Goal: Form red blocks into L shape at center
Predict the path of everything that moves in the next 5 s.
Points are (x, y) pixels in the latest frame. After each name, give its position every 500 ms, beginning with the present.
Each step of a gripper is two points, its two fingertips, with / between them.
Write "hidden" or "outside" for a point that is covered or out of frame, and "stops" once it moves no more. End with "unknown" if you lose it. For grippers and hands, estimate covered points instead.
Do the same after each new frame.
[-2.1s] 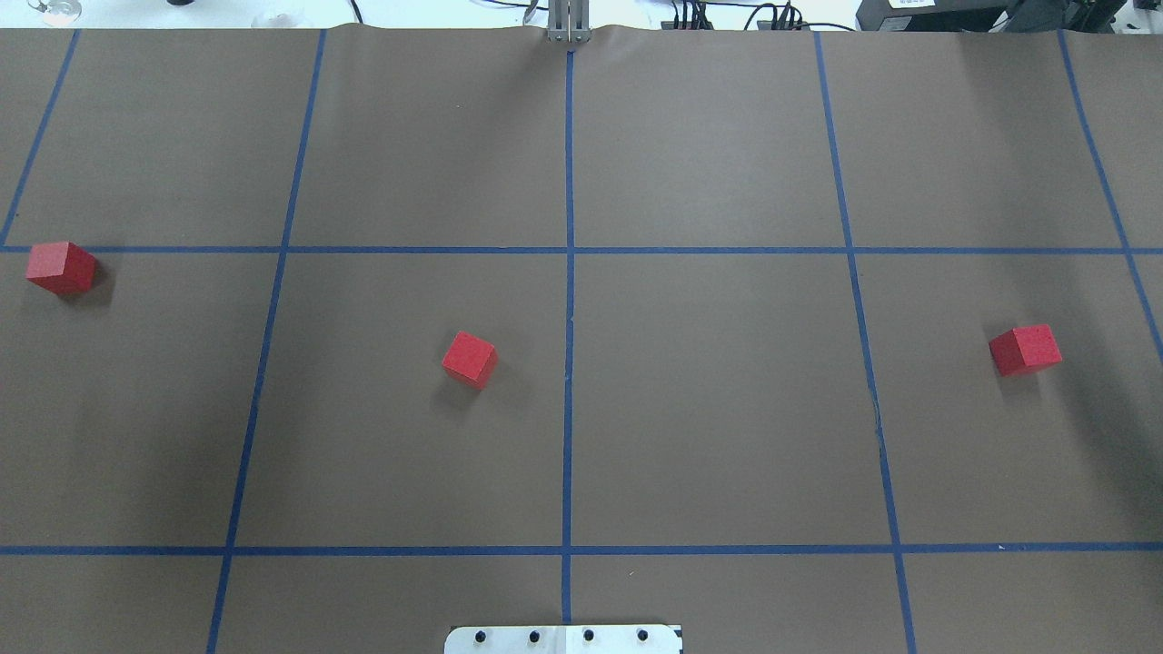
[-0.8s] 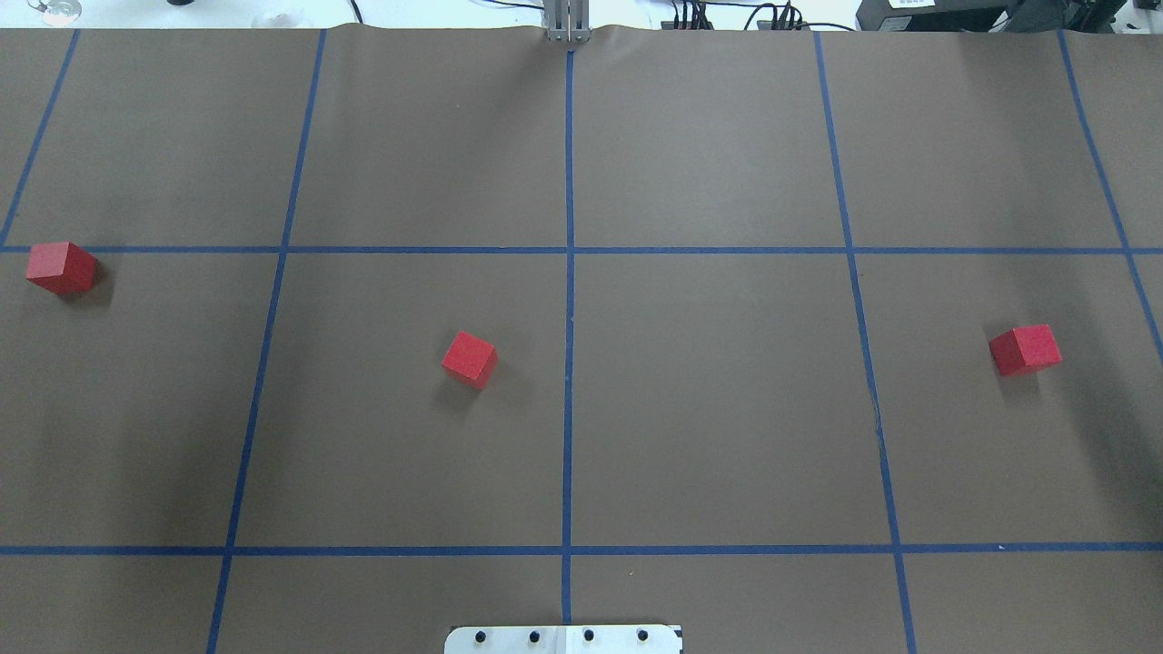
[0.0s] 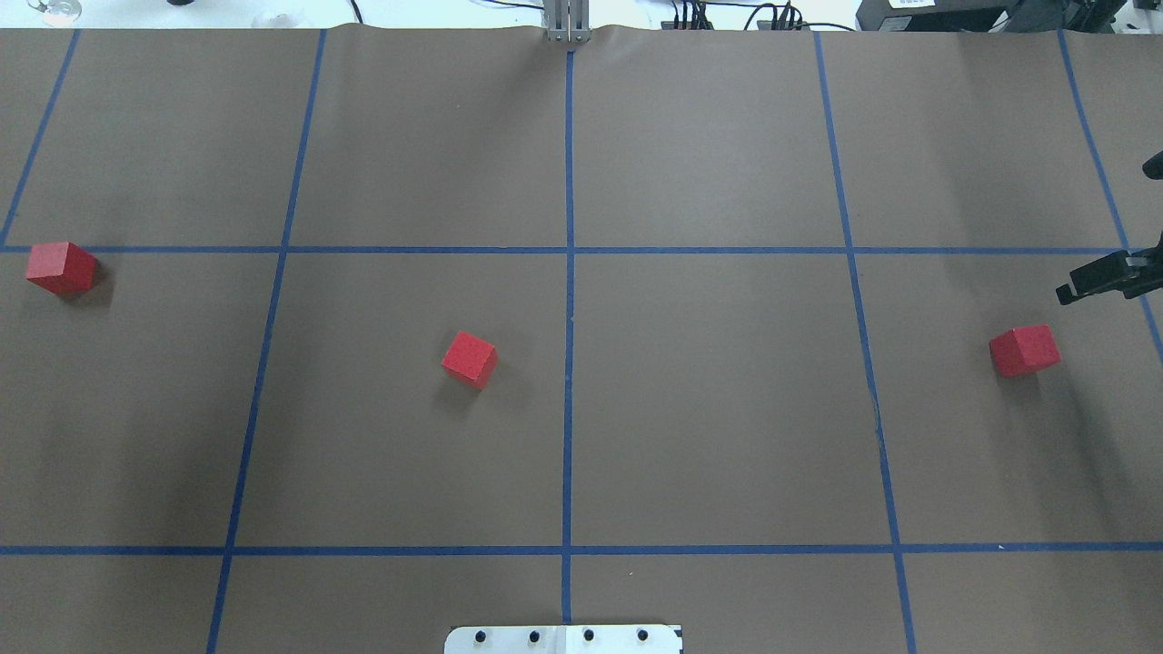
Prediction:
red cube: (1025, 351) (1025, 351) (1025, 351) (1026, 351) (989, 330) (849, 318) (695, 325) (617, 337) (570, 337) stops
robot's right gripper: (1067, 296)/(1128, 290) (1021, 331)/(1083, 324) (1011, 347)/(1074, 337) (1011, 356)/(1068, 347) (997, 345)/(1032, 339) (845, 309)/(881, 310) (638, 324)/(679, 329) (567, 345)/(607, 349) (552, 340)/(591, 343) stops

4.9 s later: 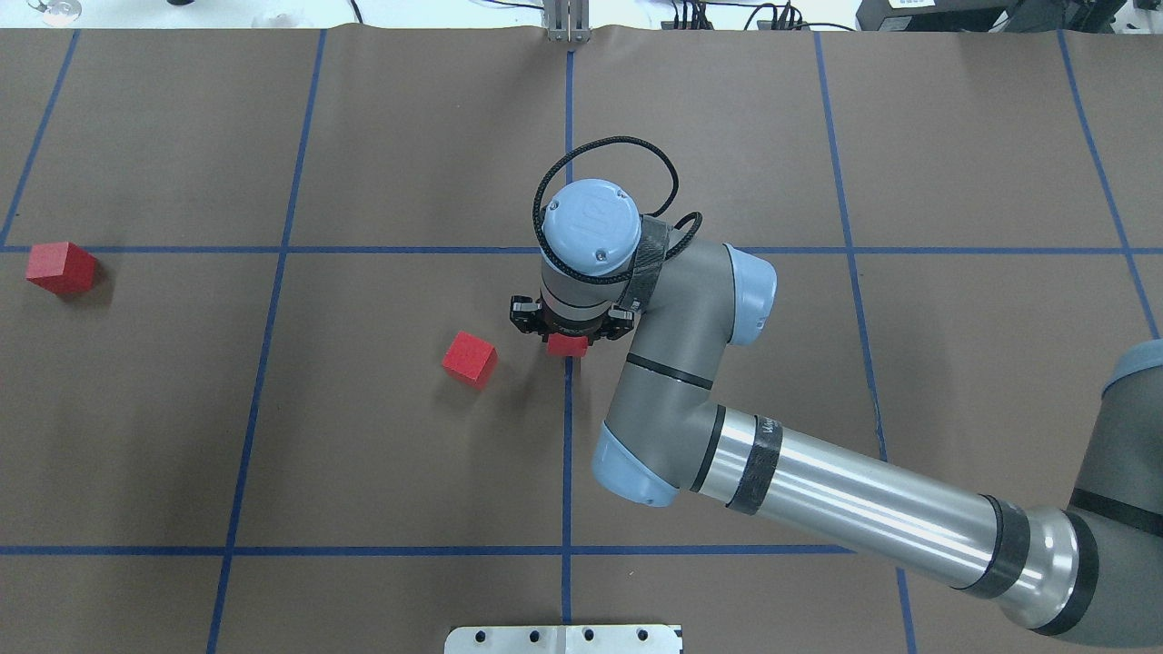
robot's left gripper: outside outside outside outside outside outside (55, 241)/(114, 236) (196, 297)/(257, 300) (359, 326)/(417, 344) (407, 317)/(460, 352) (427, 338)/(478, 385)
robot's right gripper: (552, 337)/(590, 339) (553, 335)/(591, 338) (551, 337)/(590, 339) (544, 340)/(589, 342) (530, 336)/(597, 338) (595, 302)/(665, 308) (744, 257)/(813, 269) (836, 266)/(905, 275) (908, 278)/(976, 280) stops

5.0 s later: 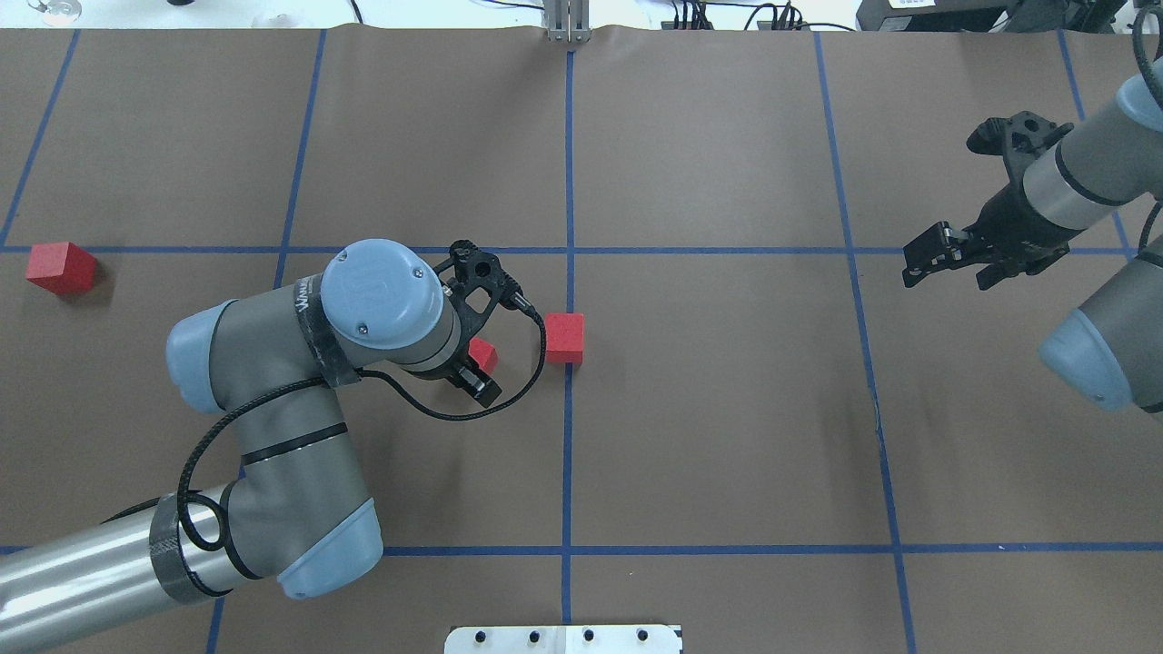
red cube: (469, 360) (469, 360) (471, 363) (470, 361) (469, 349) (502, 312) (541, 274) (568, 262) (576, 277) stops
robot's left gripper: (428, 338)/(479, 385) (439, 343)/(495, 382) (444, 346)/(503, 378) (449, 348)/(496, 373) (445, 337)/(482, 351) (453, 312)/(494, 317) (526, 265)/(566, 267) (553, 261)/(592, 262) (561, 273)/(599, 275) (559, 278)/(597, 280) (555, 281)/(594, 282)
robot's right gripper: (909, 281)/(977, 283) (908, 282)/(977, 283) (907, 281)/(975, 283) (905, 281)/(974, 283) (904, 279)/(972, 281) (902, 278)/(970, 278) (897, 284)/(963, 284) (897, 287)/(962, 286) stops

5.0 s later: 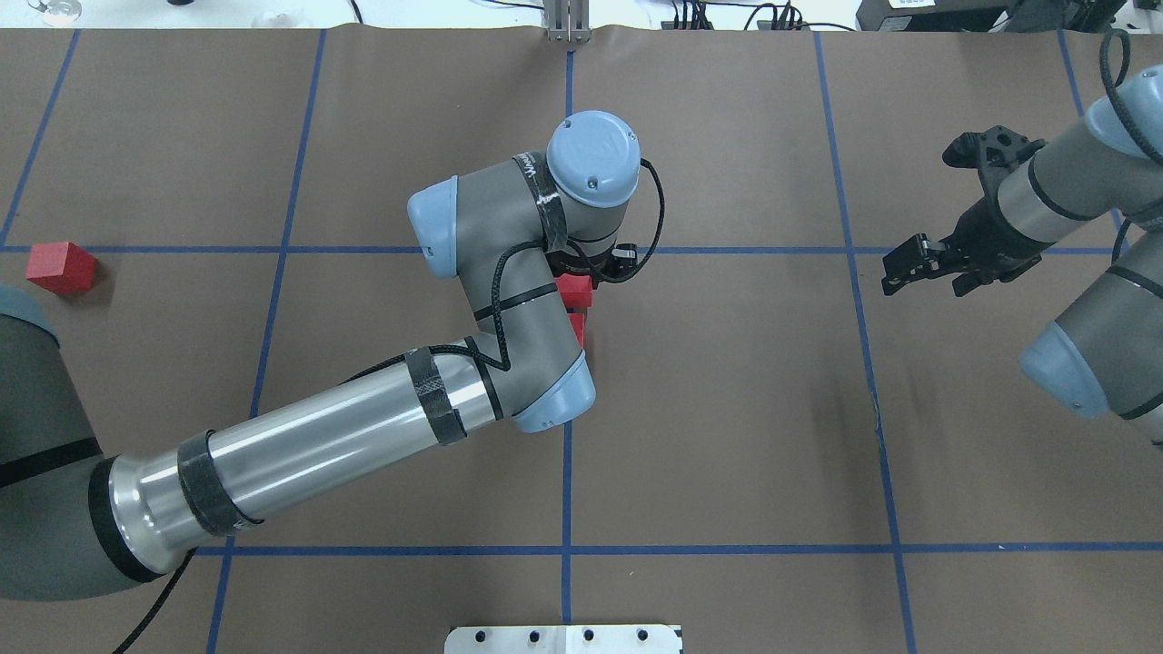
red cube: (572, 285) (571, 286) (563, 289) (563, 290) (562, 292) (561, 293) (561, 297) (562, 301) stops
robot's left gripper: (555, 281)/(594, 282) (555, 279)/(594, 281) (547, 284)/(586, 285) (546, 287)/(584, 289) (544, 288)/(583, 290) (544, 290)/(582, 292) (545, 293)/(583, 295) (545, 296)/(583, 297) (547, 303)/(585, 304) stops

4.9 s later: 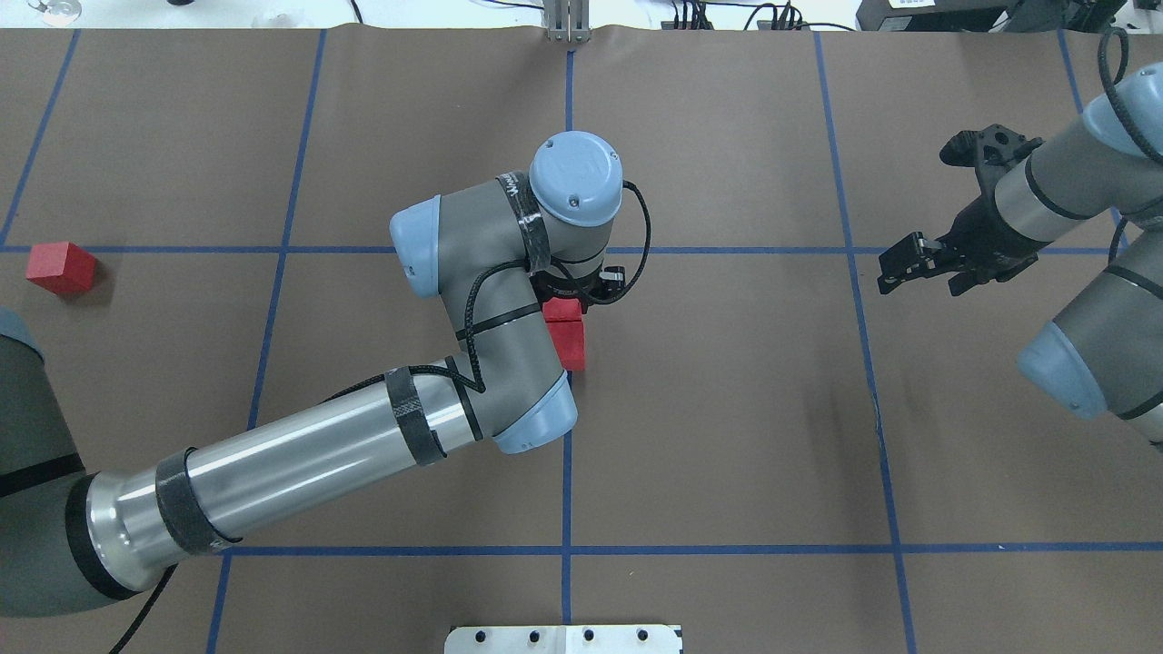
red cube: (62, 267) (62, 267) (62, 267) (62, 267) (62, 267) (62, 267) (62, 267) (62, 267) (61, 268) (73, 254) (94, 232)
robot's left gripper: (545, 307)/(583, 307) (546, 307)/(584, 308) (544, 307)/(589, 308) (537, 301)/(604, 302) (435, 302)/(506, 305) (222, 271)/(290, 281) (11, 237)/(74, 245) outside/(50, 238) (15, 255)/(77, 254) (28, 265)/(88, 265) (75, 239)/(112, 239)

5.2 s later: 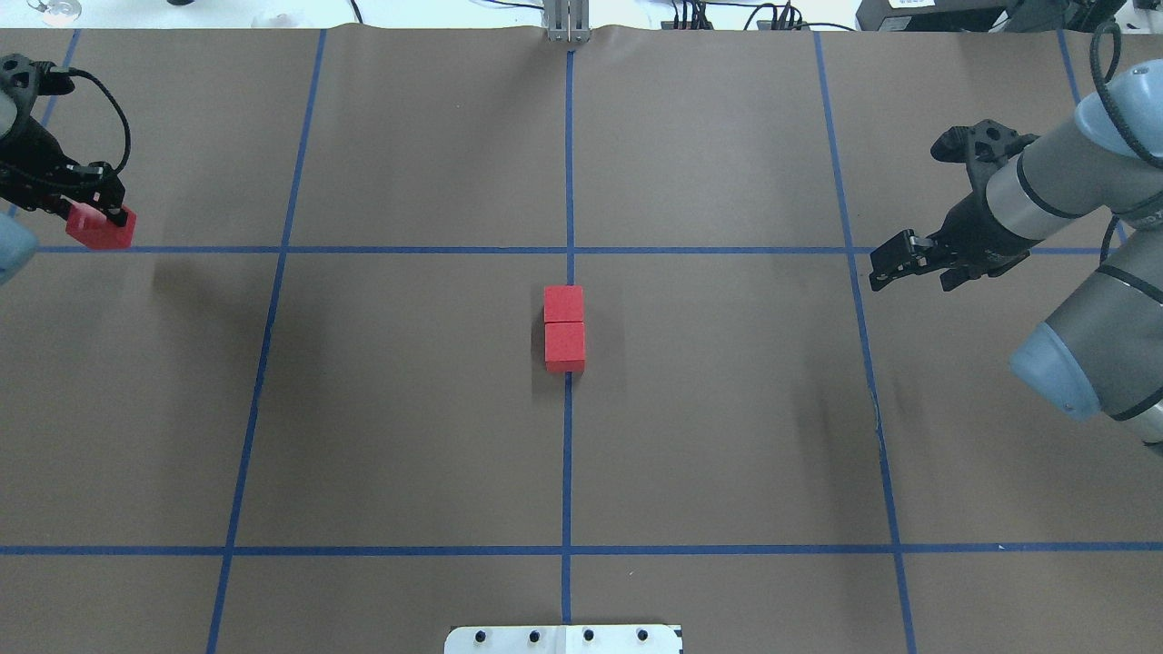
red cube: (100, 225) (238, 251) (375, 276) (485, 296) (495, 294) (504, 293) (509, 294) (513, 297) (517, 299) stops
robot's left gripper: (89, 224)/(126, 223) (202, 245)/(242, 231) (389, 306)/(418, 276) (479, 313)/(495, 280) (488, 317)/(496, 283) (505, 310)/(511, 276) (513, 310)/(516, 275) (515, 313)/(516, 279) (518, 316)/(518, 282) (520, 324)/(521, 290) (522, 326)/(522, 292)

